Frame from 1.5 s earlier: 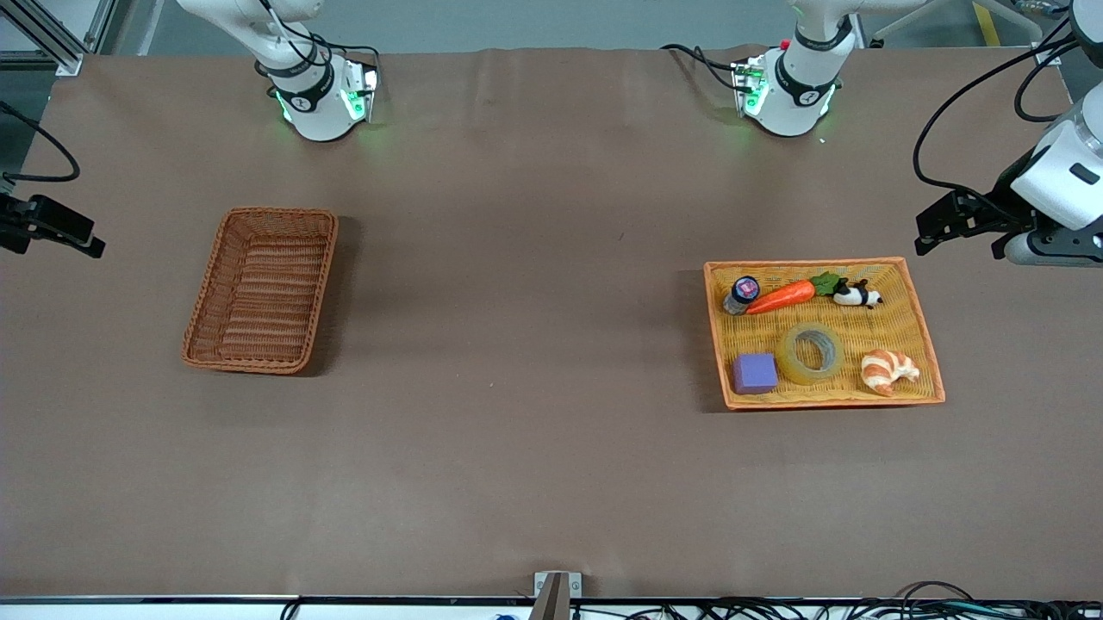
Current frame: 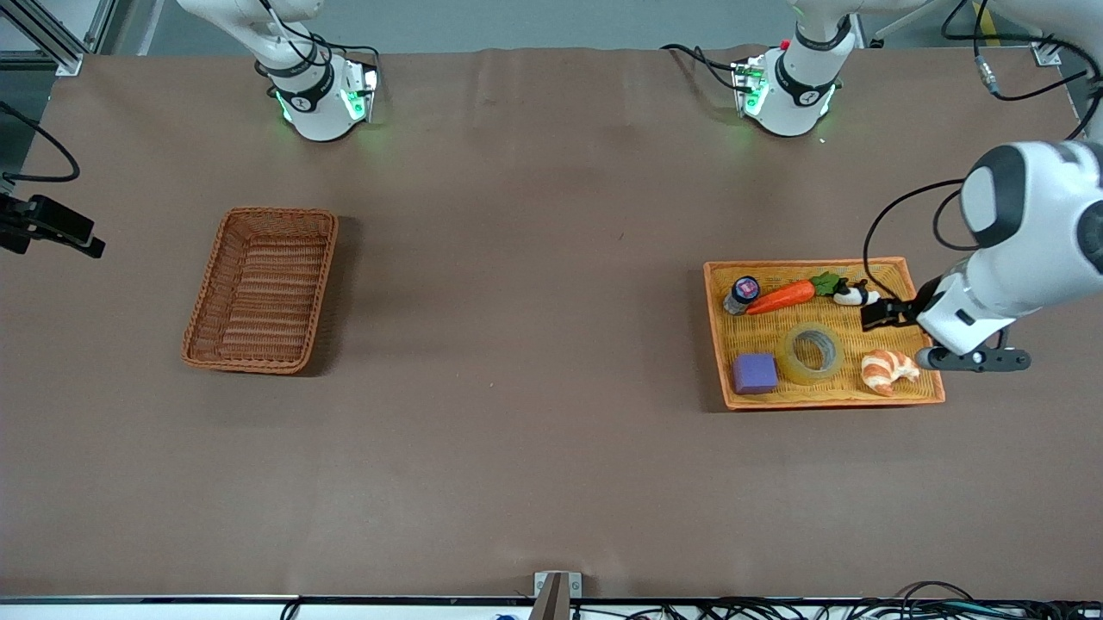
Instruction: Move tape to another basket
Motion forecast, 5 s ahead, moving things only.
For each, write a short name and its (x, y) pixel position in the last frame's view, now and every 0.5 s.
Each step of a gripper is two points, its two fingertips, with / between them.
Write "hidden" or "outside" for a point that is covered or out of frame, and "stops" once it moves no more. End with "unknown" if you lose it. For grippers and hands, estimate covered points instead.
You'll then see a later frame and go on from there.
yellow tape roll: (808, 353) (808, 353) (808, 353) (810, 354) (811, 357) (732, 344) (596, 316) (523, 306) (501, 308) stops
robot's left gripper: (867, 326)/(922, 327) (840, 344)/(889, 344) (819, 350)/(864, 349) (822, 355)/(840, 355) (841, 359)/(852, 358) (748, 348)/(760, 348) (603, 320)/(614, 320) (521, 309)/(532, 309) (492, 311)/(521, 312) (558, 334)/(610, 329) (717, 345)/(777, 335)
robot's right gripper: (29, 247)/(98, 251) (29, 247)/(98, 251) (30, 248)/(98, 252) (29, 248)/(98, 252) (29, 248)/(98, 252) (29, 247)/(98, 252) (28, 247)/(97, 252) (29, 248)/(98, 252) (39, 255)/(107, 258) (164, 282)/(229, 275) (364, 309)/(419, 303)

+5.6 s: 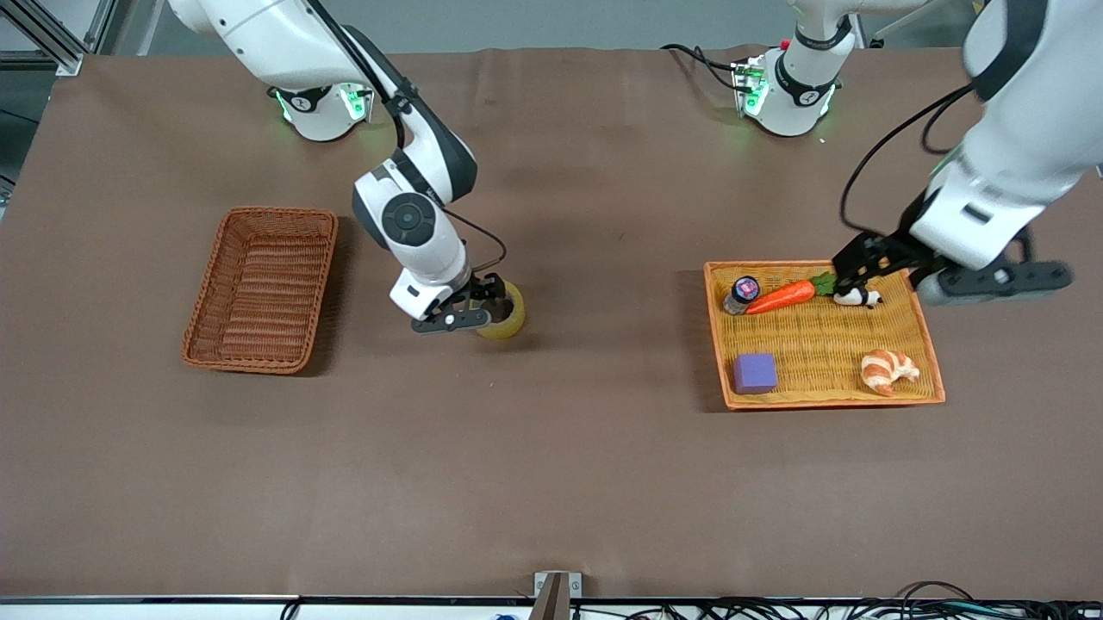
yellow tape roll: (495, 308) (495, 308) (496, 308) (460, 306) (340, 299) (241, 291) (254, 282) (270, 284) stops
robot's left gripper: (842, 291)/(909, 286) (885, 244)/(957, 243) (898, 245)/(970, 247) (892, 243)/(963, 247) (889, 243)/(960, 247) (889, 243)/(959, 247) (887, 245)/(957, 249) (887, 250)/(956, 254) (888, 252)/(958, 255) (894, 251)/(963, 254) (896, 248)/(967, 253)
robot's right gripper: (447, 308)/(492, 301) (459, 311)/(501, 305) (472, 312)/(488, 310) (440, 315)/(451, 315) (275, 307)/(288, 307) (200, 295)/(213, 293) (228, 288)/(238, 286) (236, 289)/(255, 286) (176, 301)/(226, 295) (109, 287)/(167, 286) (59, 260)/(132, 257)

